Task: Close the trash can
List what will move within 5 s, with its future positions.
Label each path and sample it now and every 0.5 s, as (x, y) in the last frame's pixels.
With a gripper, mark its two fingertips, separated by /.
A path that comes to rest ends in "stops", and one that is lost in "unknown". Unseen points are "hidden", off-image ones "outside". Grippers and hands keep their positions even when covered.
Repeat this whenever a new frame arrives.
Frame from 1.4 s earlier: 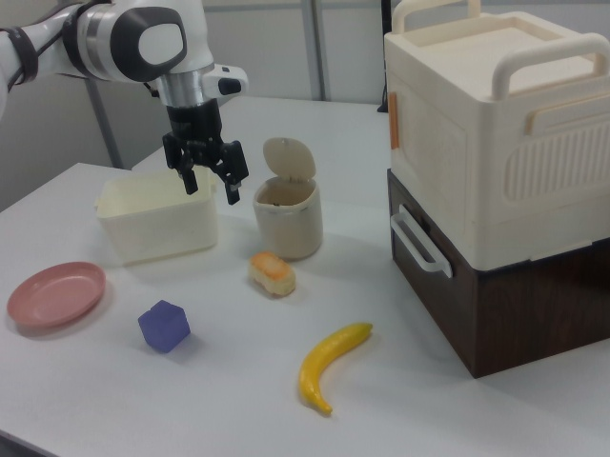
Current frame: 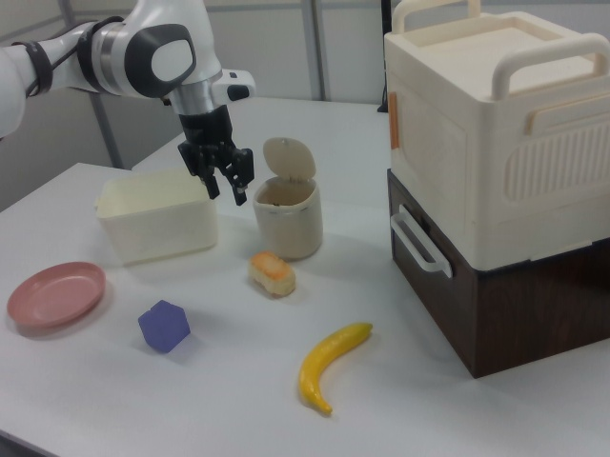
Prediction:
small beige trash can lid: (290, 160) (290, 160) (289, 160) (289, 161) (289, 162) (288, 169) (287, 177) (286, 184) (287, 188) stops
gripper: (244, 203)/(218, 197) (260, 157)/(258, 157) (286, 124)/(285, 124) (295, 124)/(294, 123) (293, 145)/(292, 145) (286, 174)/(286, 174) (285, 191)/(285, 191) (279, 179)/(279, 179) (278, 198)/(278, 198) (275, 189)/(273, 189) (232, 203)/(208, 196)

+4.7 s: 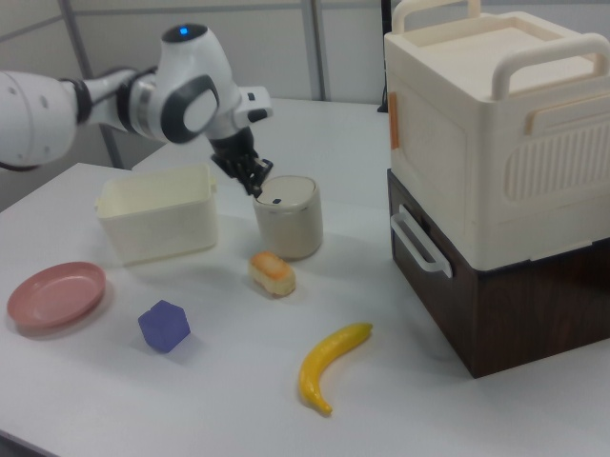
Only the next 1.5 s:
gripper: (260, 195)/(255, 194) (227, 205)/(190, 197) (222, 202)/(183, 195) (220, 202)/(186, 193)

